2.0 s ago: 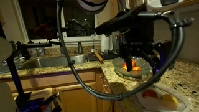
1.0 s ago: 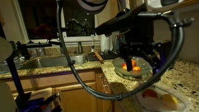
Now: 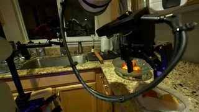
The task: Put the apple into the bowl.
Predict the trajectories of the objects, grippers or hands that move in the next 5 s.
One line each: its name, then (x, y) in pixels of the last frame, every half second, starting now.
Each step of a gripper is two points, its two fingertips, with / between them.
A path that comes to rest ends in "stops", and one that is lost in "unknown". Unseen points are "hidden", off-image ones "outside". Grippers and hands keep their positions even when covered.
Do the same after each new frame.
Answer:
black two-finger gripper: (130, 72)/(156, 78) (133, 72)/(162, 79) (133, 70)/(159, 77) (134, 72)/(161, 80) (140, 76)/(169, 85) (140, 77)/(168, 86) (138, 80)/(163, 88) (140, 83)/(162, 92) (143, 86)/(165, 96) (143, 87)/(164, 97) (141, 87)/(162, 98)

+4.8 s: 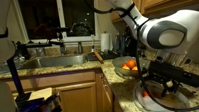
red apple: (150, 96) (150, 96) (150, 96) (150, 96) (151, 95) (153, 94) (154, 91) (154, 83) (151, 71) (144, 64) (138, 61)
black two-finger gripper: (142, 87)/(162, 97) (141, 88)/(162, 99) (141, 89)/(162, 100) (144, 90)/(159, 98) (145, 90)/(160, 97) (147, 89)/(161, 97) (148, 86)/(163, 94) (148, 77)/(162, 84) (145, 66)/(158, 72) (139, 60)/(150, 65) (133, 57)/(144, 61)

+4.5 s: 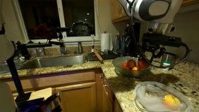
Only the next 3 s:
red apple: (143, 63) (137, 61) (135, 61) (136, 63) (138, 64) (134, 65) (126, 66)
black two-finger gripper: (138, 59)/(150, 64) (133, 57)/(143, 61) (130, 57)/(141, 61) (132, 59)/(142, 63) (133, 60)/(144, 65) (134, 60)/(145, 65) (133, 59)/(147, 65)

